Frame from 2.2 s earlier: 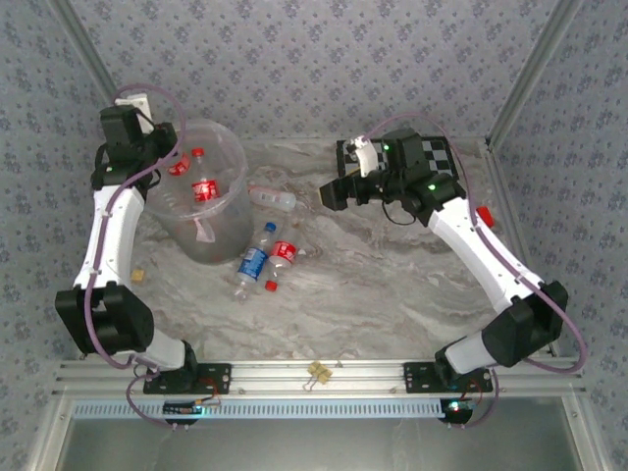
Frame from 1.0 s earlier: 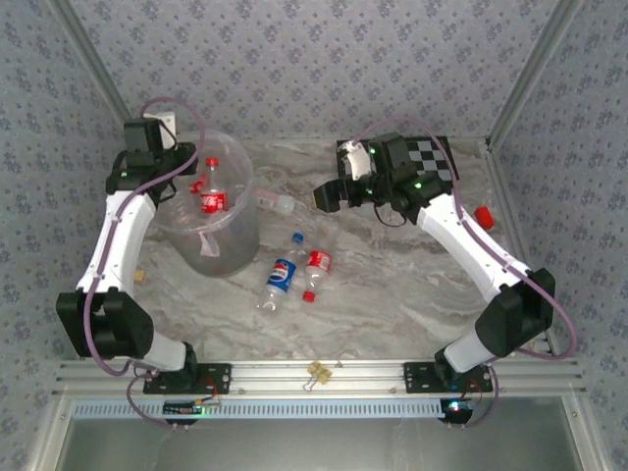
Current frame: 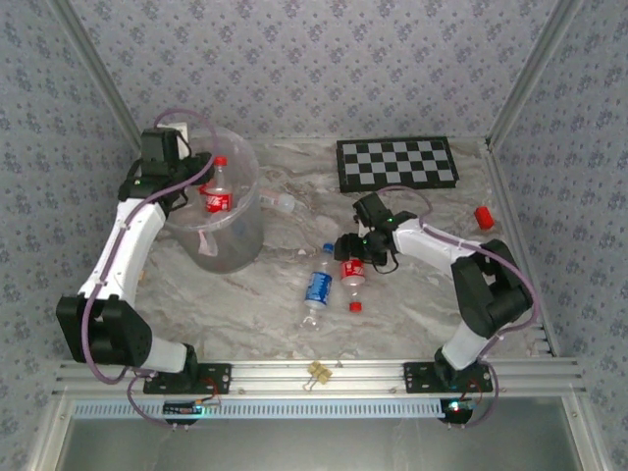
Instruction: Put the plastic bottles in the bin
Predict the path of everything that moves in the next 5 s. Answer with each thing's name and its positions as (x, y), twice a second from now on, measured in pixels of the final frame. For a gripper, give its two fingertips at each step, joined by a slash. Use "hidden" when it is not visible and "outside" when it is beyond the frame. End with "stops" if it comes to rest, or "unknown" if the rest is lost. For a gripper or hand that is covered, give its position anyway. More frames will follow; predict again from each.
translucent plastic bin: (211, 199) (210, 200) (209, 200) (206, 200) (206, 200) (206, 200) (205, 201) (200, 201) (198, 201) (201, 201) (204, 200)
red-label cola bottle: (352, 270) (355, 244) (357, 218) (326, 199) (313, 204) (308, 191) (246, 137) (176, 109) (168, 138) (186, 152) (197, 170)
blue-label bottle: (318, 287) (313, 286) (308, 285) (318, 287) (315, 287) (303, 284) (312, 286) (311, 286) (305, 285) (313, 286) (307, 285)
red-label cola bottle: (203, 187) (201, 191) (199, 194) (197, 194) hidden (197, 194) (193, 193) stops
left gripper: (193, 175)/(212, 166) (206, 175)/(218, 162) (218, 176)/(225, 159) (278, 169)/(283, 157) (305, 168)/(310, 154) (298, 157)/(304, 144) (228, 113)/(237, 99) (148, 89)/(159, 78) (147, 119)/(158, 108) (170, 135)/(182, 125) (186, 159)/(201, 153)
right gripper: (337, 255)/(361, 253) (346, 234)/(360, 225) (356, 212)/(359, 197) (330, 199)/(325, 184) (319, 205)/(311, 192) (312, 204)/(320, 186) (338, 226)/(339, 210) (343, 234)/(339, 219) (342, 235)/(338, 221) (338, 238)/(334, 223) (332, 238)/(328, 223)

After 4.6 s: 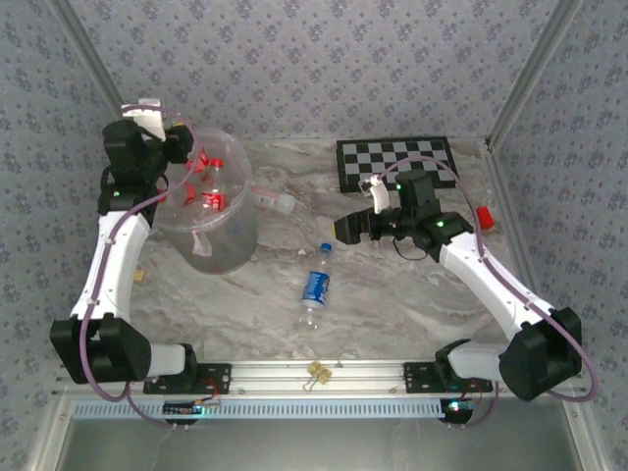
translucent plastic bin: (201, 201) (204, 200) (211, 192) (219, 193) (224, 193) stops
red-label cola bottle: (190, 153) (199, 175) (204, 172) (216, 172) (224, 172) (225, 170) stops
blue-label bottle: (316, 287) (305, 285) (312, 286) (307, 285) (307, 285) (310, 285) (309, 286) (312, 286) (319, 266) (325, 231) (319, 182)
red-label cola bottle: (213, 200) (214, 200) (222, 192) (230, 194) stops
red-label cola bottle: (189, 193) (190, 193) (191, 184) (196, 183) stops
left gripper: (175, 137)/(187, 128) (188, 165)/(204, 159) (199, 158)/(214, 148) (205, 145)/(221, 136) (201, 132)/(217, 125) (203, 138)/(219, 132) (211, 147)/(226, 139) (201, 169)/(212, 156) (194, 182)/(204, 169) (201, 187)/(210, 175) (199, 179)/(207, 168)
right gripper: (337, 238)/(333, 224) (331, 237)/(327, 223) (332, 236)/(328, 222) (332, 236)/(328, 221) (332, 235)/(329, 220) (330, 231)/(327, 216) (320, 240)/(320, 224) (309, 253)/(330, 249) (314, 237)/(337, 236) (328, 201)/(336, 193) (331, 151)/(332, 139)

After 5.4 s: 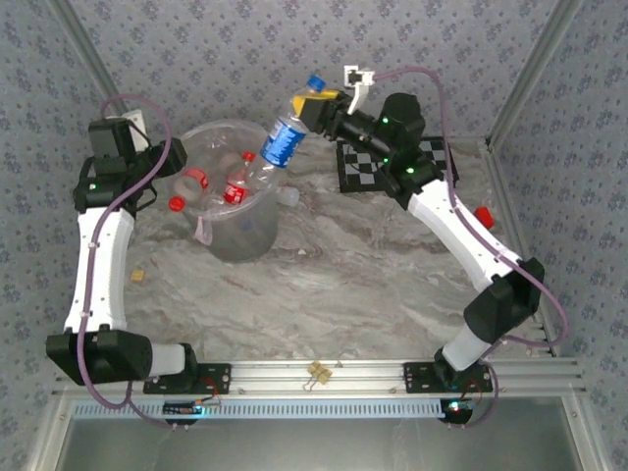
red-label cola bottle: (229, 169) (229, 170) (230, 172) (234, 175) (238, 182) (238, 182) (239, 181) (240, 181) (239, 180) (235, 177) (230, 175)
blue-label bottle: (282, 142) (261, 162) (248, 176) (242, 184) (237, 194) (237, 196) (243, 188) (251, 180) (256, 173) (249, 177) (242, 181)
red-label cola bottle: (234, 192) (236, 194) (237, 195) (240, 198) (244, 207) (245, 208) (246, 206) (247, 203) (248, 200) (245, 198) (241, 195)
red-label cola bottle: (198, 179) (201, 179) (202, 180) (201, 185) (199, 194) (199, 194) (202, 192) stops
left gripper: (179, 160)/(185, 150) (181, 172)/(187, 163) (182, 178)/(187, 169) (182, 178)/(188, 170) (184, 181)/(190, 172) (186, 179)/(192, 170) (187, 180)/(193, 172) stops
right gripper: (295, 101)/(324, 94) (257, 129)/(282, 118) (232, 147)/(256, 133) (226, 155)/(248, 139) (223, 164)/(244, 147) (218, 172)/(240, 154) (234, 175)/(248, 157) (255, 177)/(258, 160) (268, 178)/(263, 162) (256, 175)/(251, 160) (244, 172)/(238, 157)

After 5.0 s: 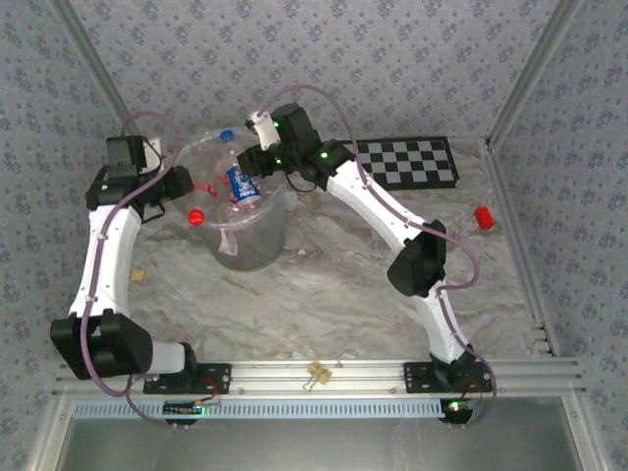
translucent plastic bin: (233, 199) (233, 199) (233, 199) (233, 199) (233, 200) (233, 200) (235, 200) (248, 202) (291, 211) stops
red-label cola bottle: (230, 175) (230, 175) (230, 175) (230, 175) (230, 175) (231, 176) (233, 176) (246, 178) (290, 184) stops
blue-label bottle: (242, 181) (242, 180) (242, 179) (243, 179) (243, 180) (244, 180) (246, 181) (260, 184) (303, 194) stops
whitish bottle with red cap: (267, 193) (267, 193) (267, 193) hidden hidden hidden hidden (339, 199) (383, 183) (344, 160) (305, 136)
red-label cola bottle: (241, 195) (241, 195) (241, 194) (242, 195) (242, 195) (242, 196) (243, 196) (256, 199) (297, 209) stops
red-label cola bottle: (204, 190) (204, 190) (204, 190) (204, 191) (205, 191) (205, 192) (206, 192) (219, 193) (260, 198) stops
left gripper: (185, 184)/(191, 176) (185, 184)/(191, 176) (185, 184)/(191, 176) (183, 185)/(189, 176) (182, 187)/(188, 178) (180, 188)/(186, 179) (181, 187)/(186, 179) (194, 187)/(199, 178) (239, 187)/(245, 179) (243, 152)/(251, 142) (246, 116)/(257, 105)
right gripper: (244, 172)/(238, 157) (278, 166)/(274, 151) (312, 160)/(309, 145) (318, 164)/(319, 156) (305, 174)/(312, 178) (292, 184)/(305, 201) (291, 196)/(307, 211) (359, 200)/(376, 216) (406, 199)/(413, 186) (368, 176)/(381, 163) (330, 153)/(350, 140)

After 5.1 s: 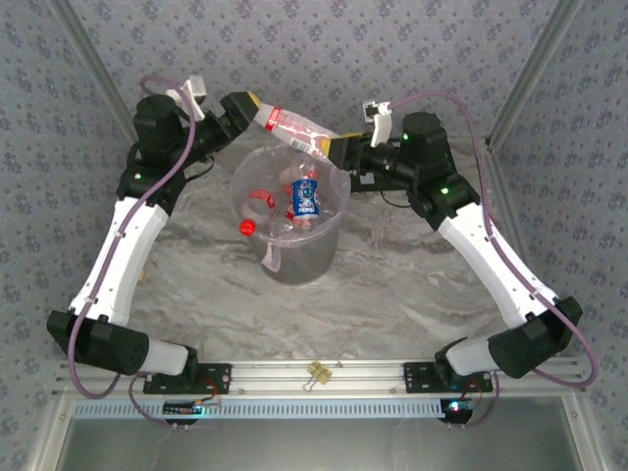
whitish bottle with red cap: (297, 132) (278, 132) (262, 128) (229, 127) (263, 151) (274, 163) (279, 173) (278, 178) (275, 182) (291, 198) (286, 193)
left gripper: (246, 109)/(258, 98) (251, 123)/(263, 109) (238, 118)/(249, 104) (212, 126)/(223, 110) (251, 146)/(265, 139) (267, 159)/(285, 155) (276, 177)/(293, 173) (281, 190)/(297, 182) (294, 197)/(304, 181) (299, 183)/(286, 170) (282, 193)/(278, 178)
right gripper: (323, 148)/(343, 135) (303, 150)/(327, 138) (305, 163)/(336, 144) (351, 182)/(353, 157) (350, 186)/(352, 163) (340, 189)/(338, 169) (324, 195)/(321, 175) (319, 195)/(315, 177) (320, 191)/(316, 171) (325, 182)/(322, 162) (324, 187)/(321, 167)

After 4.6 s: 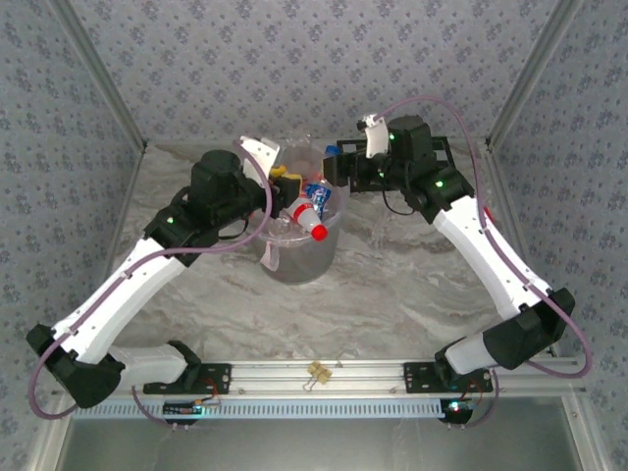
red-label cola bottle: (299, 175) (296, 175) (299, 175) (299, 179) (297, 185) stops
whitish bottle with red cap: (295, 202) (284, 191) stops
left gripper: (299, 180)/(282, 168) (278, 196)/(278, 181) (273, 193)/(274, 177) (263, 197)/(266, 181) (260, 202)/(264, 187) (252, 196)/(256, 180) (224, 182)/(226, 162) (179, 222)/(203, 206) (158, 233)/(213, 224) (164, 230)/(217, 222) (162, 233)/(214, 227)
right gripper: (327, 181)/(324, 160) (323, 188)/(320, 169) (310, 156)/(307, 137) (297, 141)/(293, 121) (292, 161)/(287, 142) (300, 159)/(295, 140) (336, 151)/(333, 132) (394, 195)/(394, 175) (408, 229)/(411, 211) (411, 232)/(414, 214) (414, 244)/(417, 227)

